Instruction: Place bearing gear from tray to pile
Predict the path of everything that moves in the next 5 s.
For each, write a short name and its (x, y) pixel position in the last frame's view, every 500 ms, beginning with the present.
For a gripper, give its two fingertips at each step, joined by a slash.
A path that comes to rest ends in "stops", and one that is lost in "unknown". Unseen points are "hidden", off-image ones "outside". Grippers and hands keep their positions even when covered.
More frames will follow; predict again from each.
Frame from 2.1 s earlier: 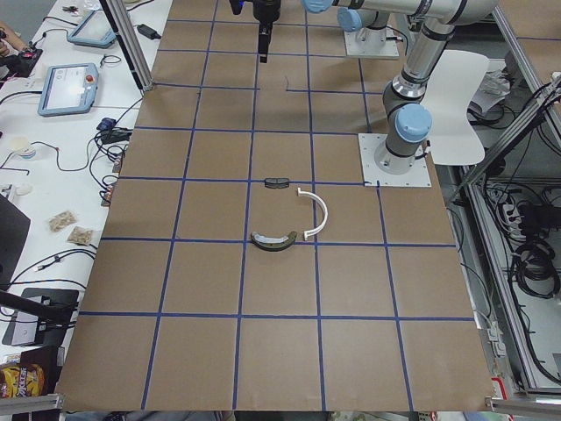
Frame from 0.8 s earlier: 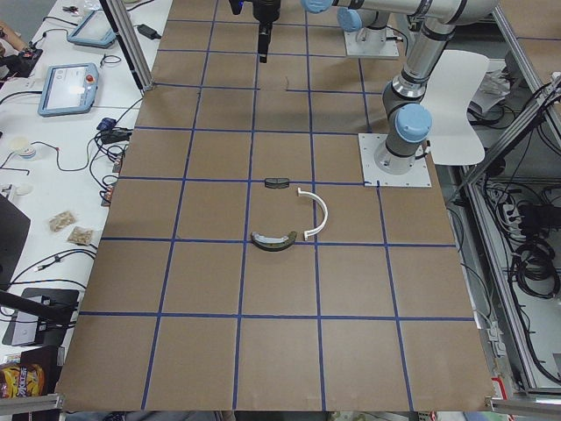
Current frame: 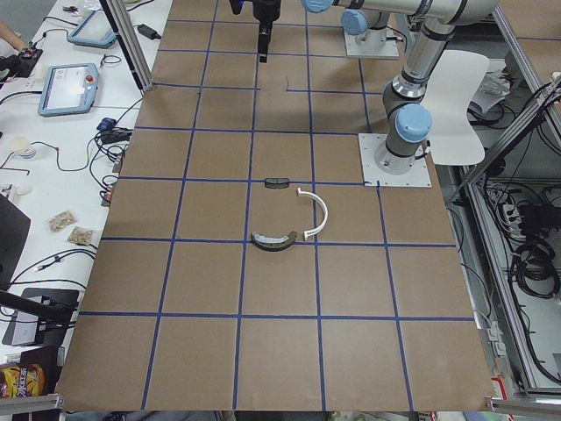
robot's right gripper: outside (252, 1)/outside (252, 38)/(253, 35) (270, 68)/(271, 65) (278, 85)/(279, 82) (275, 90)/(276, 87) (262, 78)/(265, 67) (255, 24)/(257, 13) outside outside outside

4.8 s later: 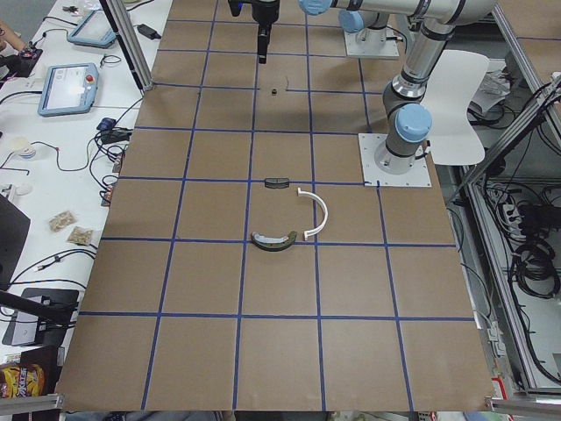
small black bearing gear: (273, 91) (273, 91) (273, 91) (273, 91) hidden hidden hidden hidden hidden (270, 211) (272, 211)
small black bearing gear: hidden hidden hidden hidden hidden hidden hidden hidden hidden (258, 58) (268, 86)
robot's left gripper: (263, 64)/(266, 46) (272, 71)/(275, 53) (273, 83)/(273, 66) (276, 93)/(276, 79) (275, 97)/(274, 83) (276, 96)/(276, 89) (272, 93)/(273, 89) (253, 122)/(254, 117) (261, 188)/(262, 182) (271, 214)/(272, 207) (264, 213)/(267, 199)
robot's right gripper: outside outside outside outside outside outside outside outside (251, 21)/(253, 18) (259, 61)/(261, 59) (271, 91)/(273, 88)

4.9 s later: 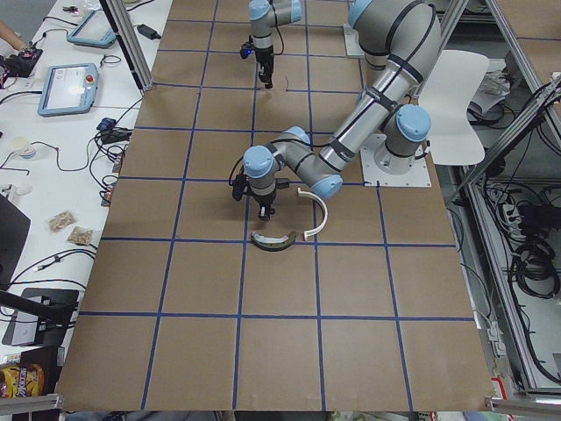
small black bearing gear: (268, 86) hidden hidden (273, 94) (273, 94) (273, 94) (273, 94) (272, 94) (268, 124) (265, 167) (266, 195)
robot's left gripper: (267, 216)/(269, 203) (254, 179)/(257, 164) (252, 135)/(253, 120) (260, 107)/(259, 93) (274, 91)/(271, 79) (278, 97)/(275, 85) (275, 98)/(274, 89) (274, 95)/(274, 92) (262, 116)/(263, 112) (257, 167)/(259, 162) (268, 200)/(270, 194)
robot's right gripper: (270, 89)/(272, 86) (274, 94)/(275, 91) (269, 89)/(273, 82) (262, 43)/(266, 33) outside outside outside stops

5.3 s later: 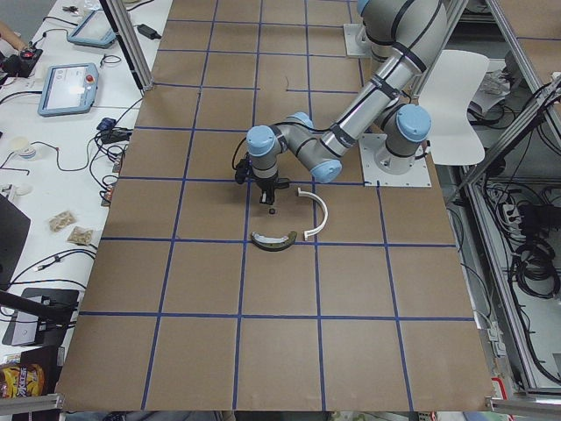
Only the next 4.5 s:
robot's left gripper: (270, 203)/(272, 198) (268, 206)/(270, 196) (259, 174)/(264, 159) (255, 100)/(258, 84) (264, 55)/(266, 39) (264, 57)/(264, 40) (266, 69)/(263, 52) stops

